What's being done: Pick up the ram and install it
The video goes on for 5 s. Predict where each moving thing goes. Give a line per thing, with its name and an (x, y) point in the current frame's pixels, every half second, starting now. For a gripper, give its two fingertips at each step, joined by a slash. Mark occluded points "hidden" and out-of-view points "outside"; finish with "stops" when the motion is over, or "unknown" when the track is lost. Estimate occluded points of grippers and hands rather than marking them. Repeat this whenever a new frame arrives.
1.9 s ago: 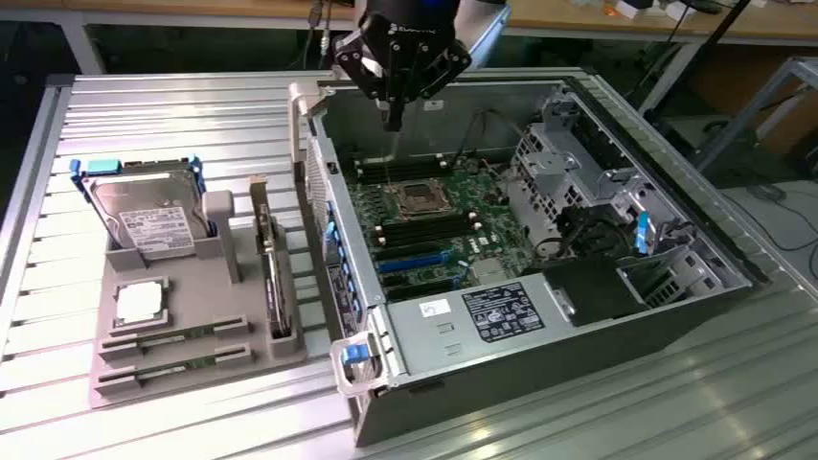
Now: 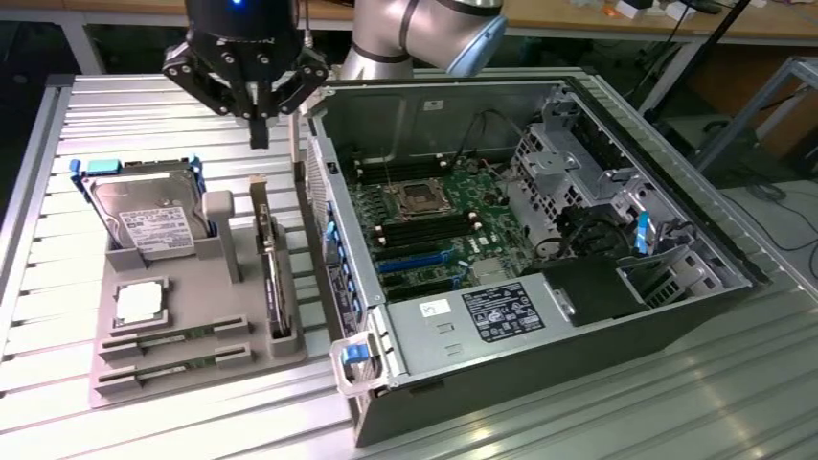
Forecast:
gripper: (257, 145)/(256, 145) (220, 152)/(219, 152) (184, 157)/(183, 157) (168, 158)/(167, 159) (167, 158)/(167, 159) (167, 158)/(167, 159) (167, 158)/(167, 159) (167, 166)/(166, 166) (172, 172)/(154, 174) (166, 175)/(148, 177) (159, 180)/(141, 184)

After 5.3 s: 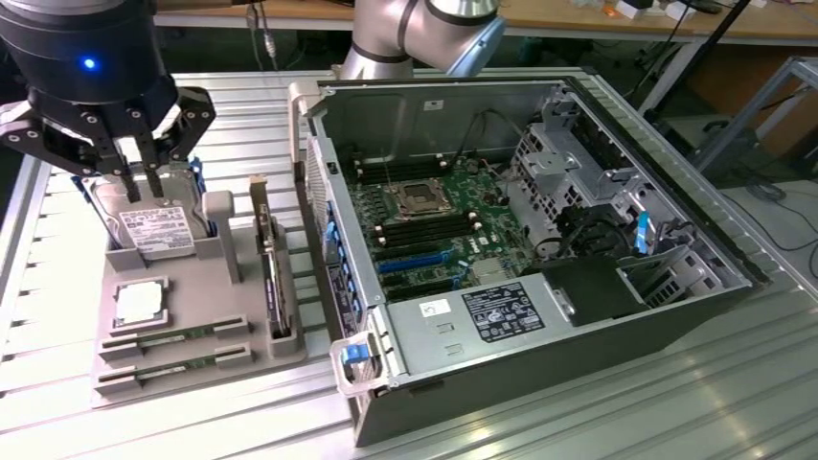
gripper: (157, 190)/(139, 194) (158, 206)/(139, 209) (157, 221)/(140, 227) (157, 230)/(141, 238) (157, 235)/(142, 244) (157, 246)/(145, 256) (157, 250)/(146, 261) (158, 256)/(148, 267) (159, 262)/(151, 274) (160, 268)/(154, 281) (163, 278)/(158, 291)

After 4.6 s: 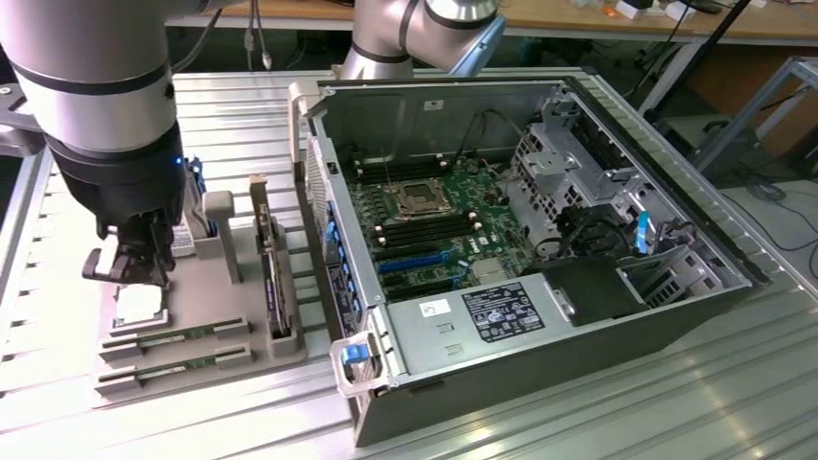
gripper: (161, 270)/(155, 282) (163, 280)/(158, 292) (164, 287)/(161, 299) (167, 317)/(164, 330) (169, 342)/(168, 347) (171, 346)/(168, 363) (173, 350)/(172, 374) (179, 353)/(179, 376) stops

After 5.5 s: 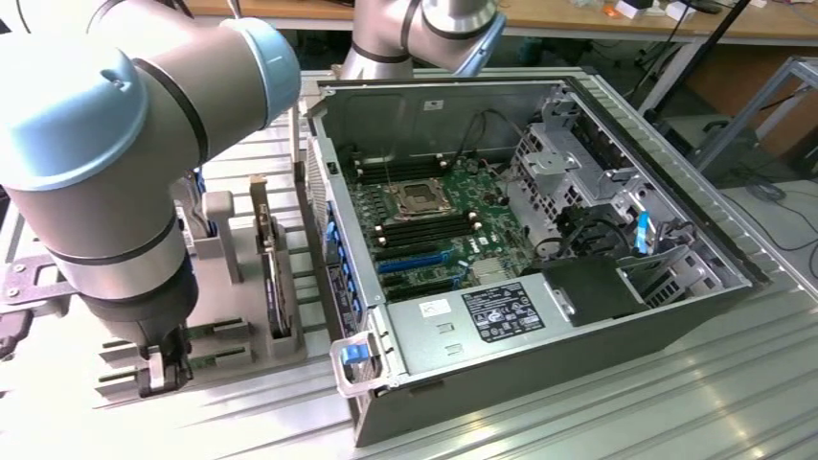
green RAM stick: (175, 368) (175, 368) (175, 368) (175, 367) (173, 362) (171, 357) (169, 352) (159, 339) (148, 324) (136, 309) (136, 294)
gripper: (178, 357)/(179, 379) (179, 358)/(180, 380) (179, 358)/(180, 381) (180, 362)/(180, 377) (179, 366)/(179, 373) (179, 368)/(179, 372) (172, 356)/(172, 360) (164, 343)/(164, 347) (155, 328)/(155, 332) (145, 310)/(145, 314) (136, 291)/(136, 296)

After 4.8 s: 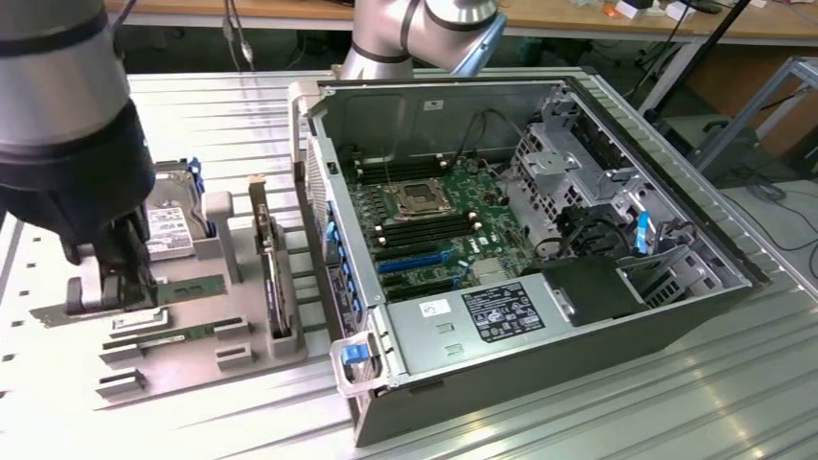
green RAM stick: (129, 300) (147, 284) (166, 267) (184, 250) (202, 234) (249, 223) (284, 209) (309, 192) (326, 181) (356, 175) (382, 171)
gripper: (140, 298)/(140, 303) (128, 275)/(128, 280) (122, 255)/(121, 260) (158, 241)/(158, 246) (212, 234)/(212, 238) (262, 223)/(263, 227) (297, 209)/(297, 213) (318, 193)/(319, 197) (331, 183)/(332, 186) (359, 175)/(360, 178) (389, 172)/(390, 175)

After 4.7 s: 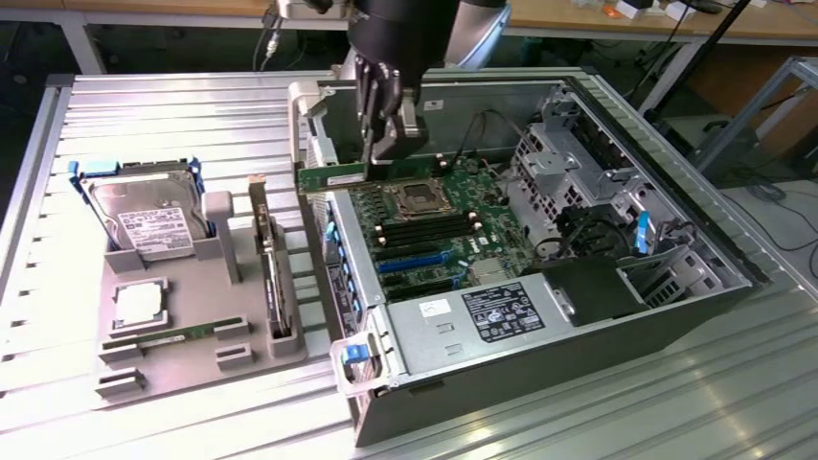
green RAM stick: (368, 172) (390, 169) (411, 166) (428, 161) (446, 157) (463, 153) (470, 152) (470, 155) (467, 165) (463, 172) (458, 177)
gripper: (375, 173)/(377, 176) (398, 171)/(399, 174) (424, 160)/(425, 163) (450, 155)/(452, 158) (475, 151)/(476, 154) (475, 151)/(476, 154) (475, 151)/(476, 154) (473, 157)/(474, 160) (472, 164)/(473, 167) (469, 174)/(470, 177) (464, 179)/(465, 182)

